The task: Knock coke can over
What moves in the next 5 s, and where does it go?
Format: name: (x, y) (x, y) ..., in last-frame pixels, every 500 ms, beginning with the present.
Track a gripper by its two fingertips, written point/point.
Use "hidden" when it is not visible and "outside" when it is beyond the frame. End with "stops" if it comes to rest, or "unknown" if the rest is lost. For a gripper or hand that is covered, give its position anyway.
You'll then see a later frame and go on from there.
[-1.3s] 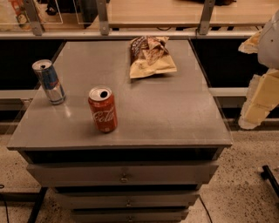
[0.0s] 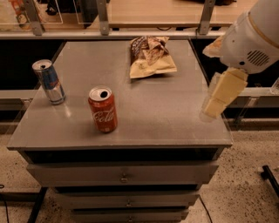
red Coca-Cola can: (103, 110) (103, 110) (103, 110) (103, 110) (103, 110) (103, 110) (103, 110) (101, 111) (97, 114) (99, 98) (101, 83)
robot gripper: (206, 118)/(205, 52) (175, 123)/(175, 58) (147, 132)/(151, 67) (130, 139)/(138, 79) (117, 138)/(130, 85) (107, 134)/(125, 85) (95, 133)/(116, 85) (83, 133)/(105, 89) (78, 127)/(92, 100) (82, 111)/(92, 86) (86, 95)/(93, 72)

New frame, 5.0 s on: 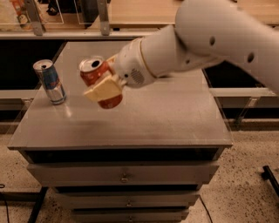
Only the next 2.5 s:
red Coca-Cola can: (101, 83) (115, 94) (129, 105) (139, 113) (142, 111) (156, 103)
robot gripper: (86, 95)/(93, 72) (104, 107)/(109, 86) (121, 120)/(124, 100) (134, 129)/(136, 109) (137, 129)/(138, 108) (153, 120)/(151, 93)

